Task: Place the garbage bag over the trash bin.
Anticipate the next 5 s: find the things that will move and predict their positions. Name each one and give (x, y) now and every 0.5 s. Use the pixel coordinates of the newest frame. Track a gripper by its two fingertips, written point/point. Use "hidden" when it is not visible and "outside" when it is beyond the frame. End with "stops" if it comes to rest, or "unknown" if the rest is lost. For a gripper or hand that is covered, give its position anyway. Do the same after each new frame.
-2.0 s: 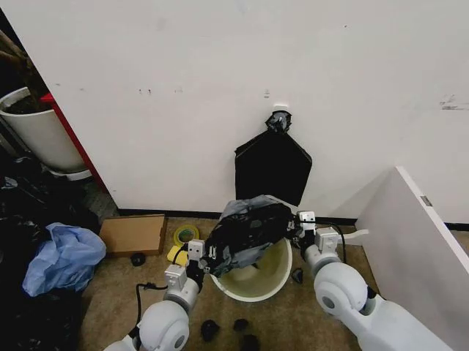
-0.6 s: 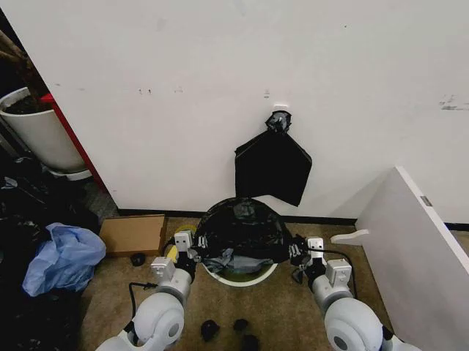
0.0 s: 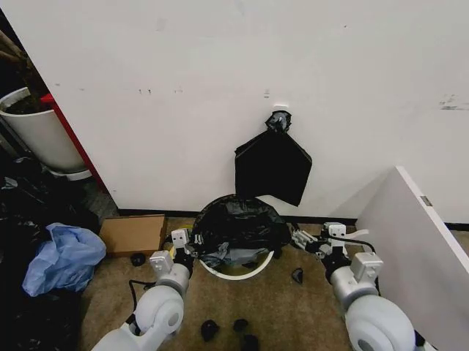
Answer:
black garbage bag: (241, 231) (247, 230) (247, 231) (246, 230) (245, 231) (244, 234) (245, 238) (240, 237) (237, 234) (244, 237) (257, 242)
round white trash bin: (237, 238) (242, 238) (243, 239) (243, 236) (242, 235) (243, 236) (245, 240) (240, 237) (237, 234) (244, 237) (256, 242)
robot's left gripper: (200, 228)/(201, 228) (206, 226)/(207, 226) (206, 229)/(207, 229) (208, 224)/(209, 224) (206, 218)/(206, 218) (208, 223)/(209, 222) (212, 230)/(213, 230) (207, 229)/(208, 228) (203, 226)/(203, 226) (199, 216)/(200, 216) (221, 223)/(222, 223)
robot's right gripper: (319, 221)/(294, 221) (273, 248)/(244, 269) (248, 259)/(234, 273) (248, 258)/(248, 258) (245, 284)/(245, 284) (244, 286)/(244, 287) (249, 293)/(249, 293) (245, 288)/(238, 297) (254, 287)/(234, 310) (264, 266)/(235, 284) (256, 249)/(244, 250)

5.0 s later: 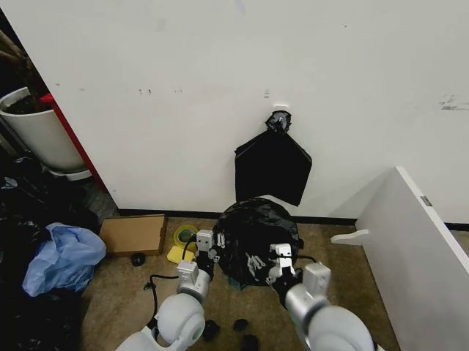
black garbage bag: (257, 242) (265, 248) (273, 252) (278, 255) (282, 259) (287, 264) (291, 268) (293, 268) (275, 253) (247, 241) (244, 248)
round white trash bin: (256, 242) (264, 248) (272, 252) (278, 255) (281, 259) (286, 264) (291, 268) (293, 268) (275, 253) (247, 242) (245, 249)
robot's left gripper: (221, 223)/(222, 223) (231, 226)/(232, 226) (239, 228)/(240, 228) (245, 230)/(246, 230) (249, 234)/(250, 234) (255, 239)/(256, 239) (257, 236)/(258, 237) (261, 238)/(262, 239) (243, 230)/(244, 230) (206, 227)/(207, 227) (214, 246)/(214, 246)
robot's right gripper: (256, 249)/(244, 250) (249, 241)/(249, 241) (251, 244)/(250, 244) (261, 245)/(261, 245) (264, 244)/(264, 244) (256, 246)/(256, 246) (262, 255)/(262, 255) (260, 256)/(260, 256) (257, 248)/(252, 250) (258, 233)/(236, 240) (296, 229)/(264, 234)

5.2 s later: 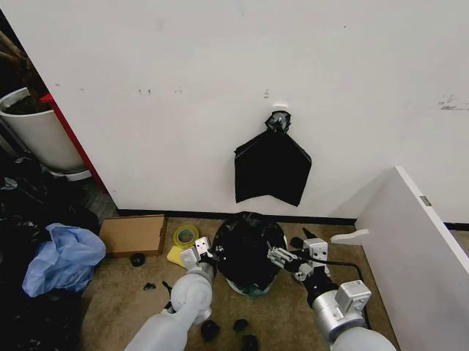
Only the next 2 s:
robot's left gripper: (219, 247)/(222, 245) (205, 242)/(222, 237) (191, 225)/(220, 227) (157, 239)/(193, 242) (156, 246)/(193, 250)
robot's right gripper: (300, 230)/(268, 233) (297, 236)/(265, 239) (315, 230)/(282, 230) (349, 249)/(312, 247) (346, 246)/(307, 246)

